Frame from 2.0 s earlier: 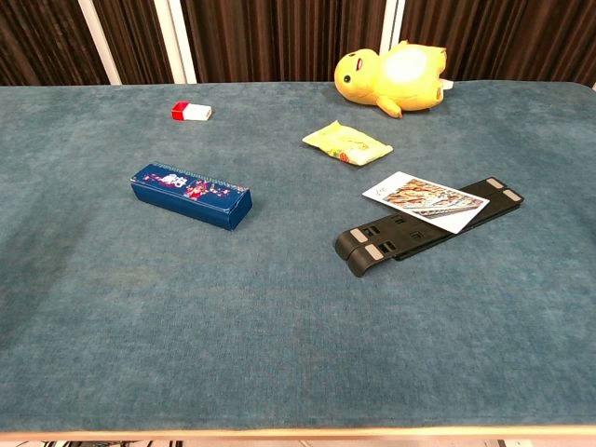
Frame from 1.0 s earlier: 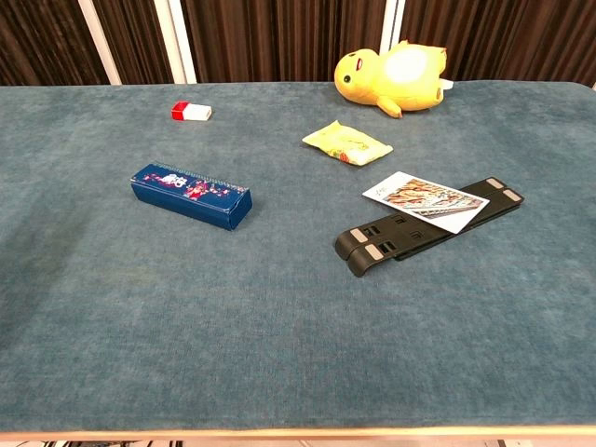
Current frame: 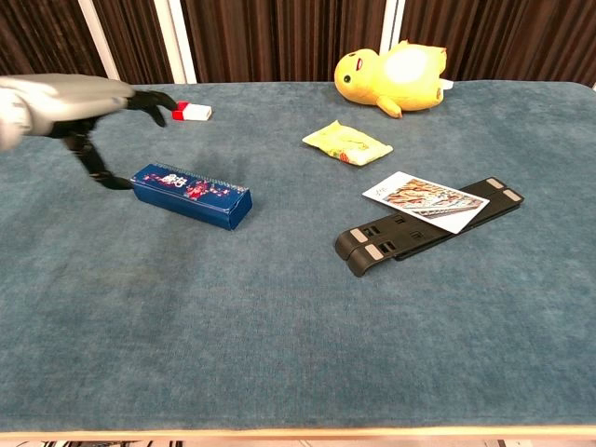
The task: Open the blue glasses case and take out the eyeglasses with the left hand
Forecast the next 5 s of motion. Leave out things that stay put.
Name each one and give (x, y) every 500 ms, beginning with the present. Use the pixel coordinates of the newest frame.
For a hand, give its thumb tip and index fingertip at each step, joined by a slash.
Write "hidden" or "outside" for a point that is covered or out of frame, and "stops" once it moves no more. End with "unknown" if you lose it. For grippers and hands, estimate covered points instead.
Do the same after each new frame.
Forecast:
blue glasses case: (191, 196) (191, 196) (183, 198) (172, 202) (172, 202) (172, 202) (172, 202) (172, 202) (172, 201) (170, 195) (168, 187)
left robot hand: (131, 185)/(177, 108) (181, 215)/(226, 151) (166, 222)/(212, 171) (129, 215)/(173, 161) (137, 207)/(170, 148) (128, 213)/(157, 153) (129, 213)/(156, 156) (130, 210)/(157, 158) (130, 206)/(157, 158) (127, 194)/(153, 154) (117, 175)/(138, 138)

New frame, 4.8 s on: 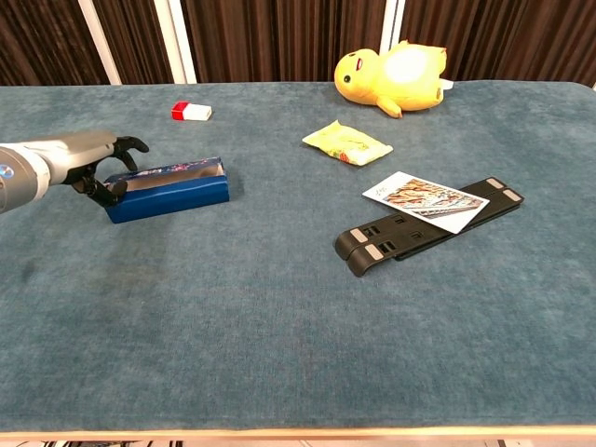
blue glasses case: (168, 190) (168, 183) (168, 182) (168, 184) (166, 188) (164, 204) (163, 221) (162, 227) (157, 233) (139, 251) (139, 251)
wire-frame eyeglasses: hidden hidden hidden hidden hidden (182, 211) (189, 213) (193, 213) (186, 216) (158, 225) (158, 225)
left robot hand: (124, 184)/(148, 150) (107, 161)/(124, 121) (97, 169)/(123, 117) (96, 202)/(129, 151) (93, 227)/(121, 189) (116, 250)/(145, 220) (164, 239)/(204, 194) (177, 222)/(220, 173) (156, 219)/(194, 182) (99, 220)/(127, 197) (124, 193)/(144, 174)

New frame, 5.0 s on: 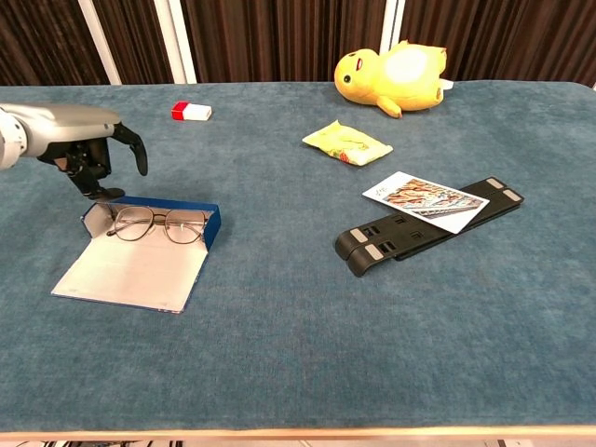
blue glasses case: (139, 251) (139, 251) (139, 253) (138, 254) (136, 257) (128, 237) (113, 221) (103, 219) (103, 214) (99, 212) (100, 206)
wire-frame eyeglasses: (158, 225) (158, 225) (158, 226) (158, 227) (156, 230) (144, 210) (125, 196) (114, 196) (112, 196) (96, 232) (88, 252)
left robot hand: (124, 193)/(144, 174) (145, 209)/(157, 197) (153, 210)/(161, 200) (153, 211)/(161, 201) (153, 215)/(159, 204) (139, 194)/(145, 183) (120, 179)/(125, 166) (110, 178)/(114, 164) (108, 172)/(113, 158) (103, 171)/(107, 157) (103, 170)/(114, 142)

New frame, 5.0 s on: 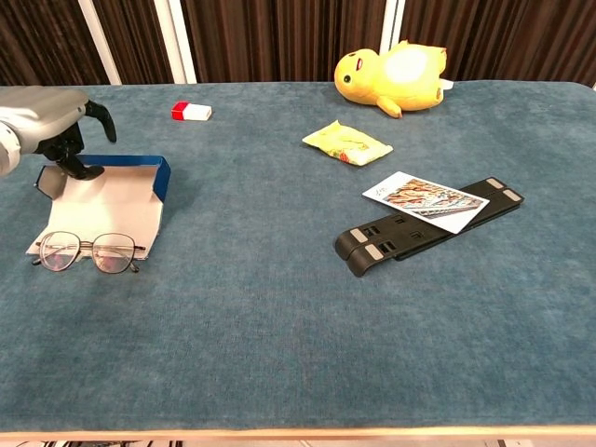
wire-frame eyeglasses: (88, 252) (88, 252) (88, 252) (88, 252) (88, 252) (88, 252) (88, 252) (93, 250) (130, 240) (204, 232) (233, 246)
left robot hand: (103, 170)/(114, 142) (99, 176)/(113, 130) (74, 215)/(79, 203) (82, 229)/(86, 219) (88, 242)/(91, 233) (90, 244)/(92, 235) (89, 246)/(91, 239) (95, 243)/(97, 237) (131, 232)/(133, 229) (205, 224)/(207, 220) (216, 222)/(224, 206)

